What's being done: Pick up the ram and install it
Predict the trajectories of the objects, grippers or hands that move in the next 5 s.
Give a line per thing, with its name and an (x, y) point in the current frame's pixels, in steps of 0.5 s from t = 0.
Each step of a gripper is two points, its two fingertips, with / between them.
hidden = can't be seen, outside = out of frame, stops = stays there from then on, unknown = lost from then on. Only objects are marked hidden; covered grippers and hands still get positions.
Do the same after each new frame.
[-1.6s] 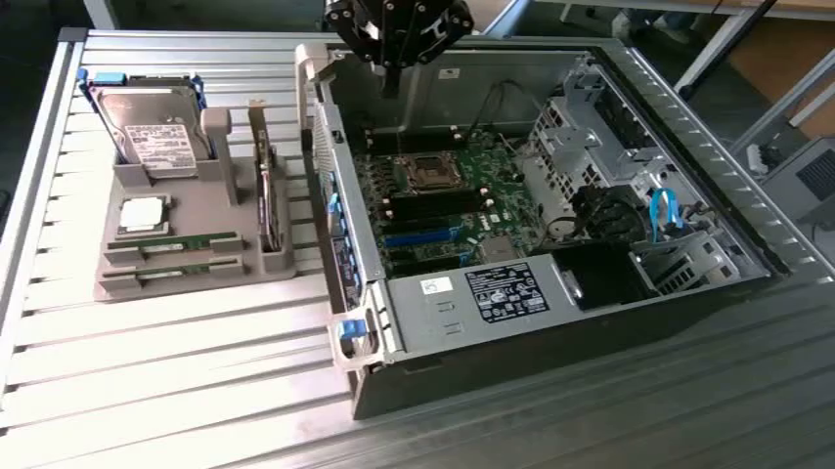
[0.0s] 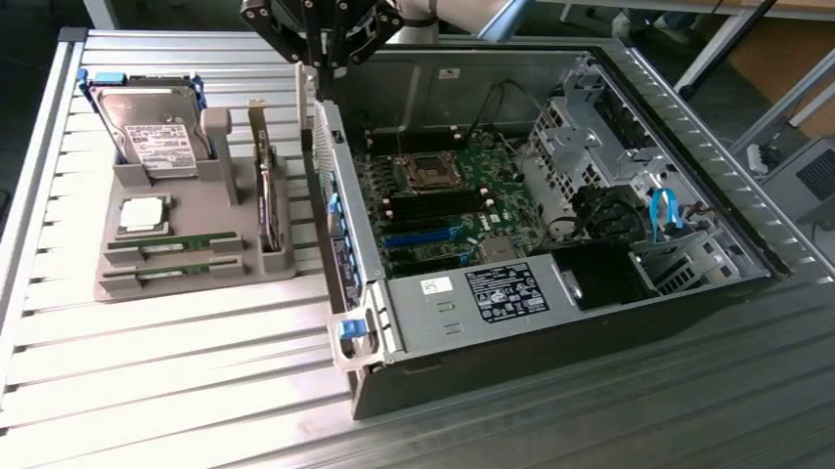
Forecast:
gripper: (324, 96)/(324, 96) (306, 96)/(306, 96) (282, 97)/(282, 97) (266, 98)/(266, 98) (237, 98)/(237, 98) (213, 99)/(213, 99) (182, 100)/(182, 100) (178, 102)/(178, 102) (178, 110)/(178, 110) (178, 120)/(178, 120) (178, 128)/(178, 128)

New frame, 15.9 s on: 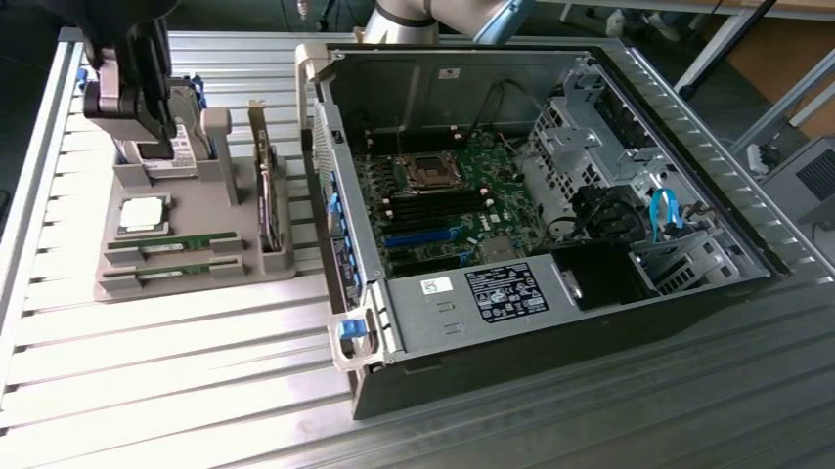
gripper: (166, 138)/(163, 155) (169, 147)/(167, 164) (171, 152)/(169, 169) (172, 157)/(169, 174) (168, 160)/(165, 177) (167, 163)/(164, 180) (168, 168)/(166, 184) (170, 171)/(167, 188) (171, 176)/(169, 192) (174, 182)/(172, 199) (176, 187)/(174, 203)

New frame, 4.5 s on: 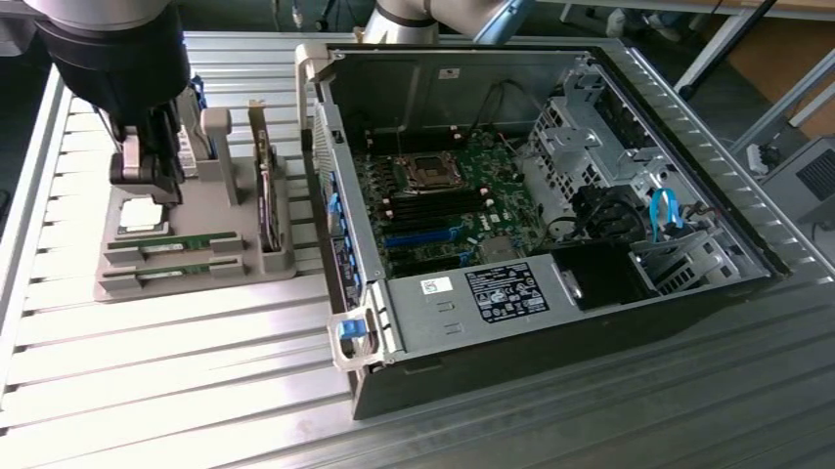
gripper: (174, 182)/(172, 199) (176, 187)/(174, 203) (178, 192)/(176, 208) (180, 198)/(178, 214) (181, 202)/(180, 218) (184, 208)/(182, 224) (186, 214)/(185, 229) (186, 218)/(185, 233) (184, 222)/(182, 237) stops

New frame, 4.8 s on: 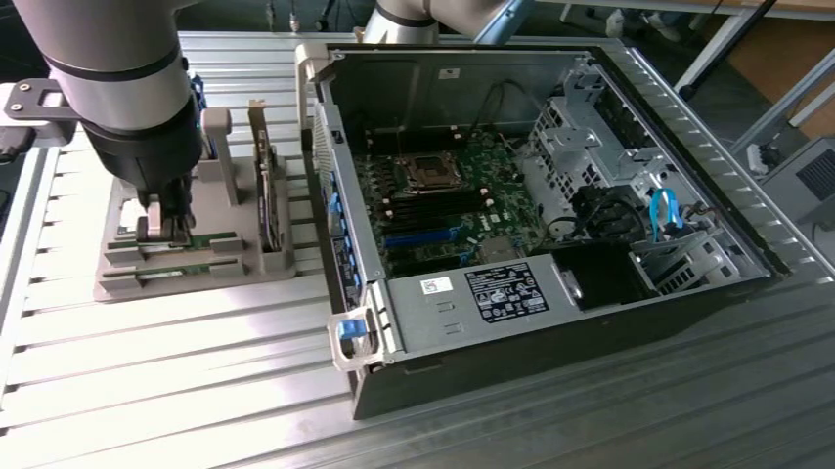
gripper: (185, 227)/(183, 243) (184, 230)/(182, 246) (182, 237)/(180, 253) (181, 243)/(180, 259) (178, 248)/(177, 263) (177, 255)/(177, 271) (177, 260)/(178, 275) (178, 258)/(180, 273) (184, 259)/(186, 273) (174, 260)/(176, 274) (175, 266)/(175, 268)

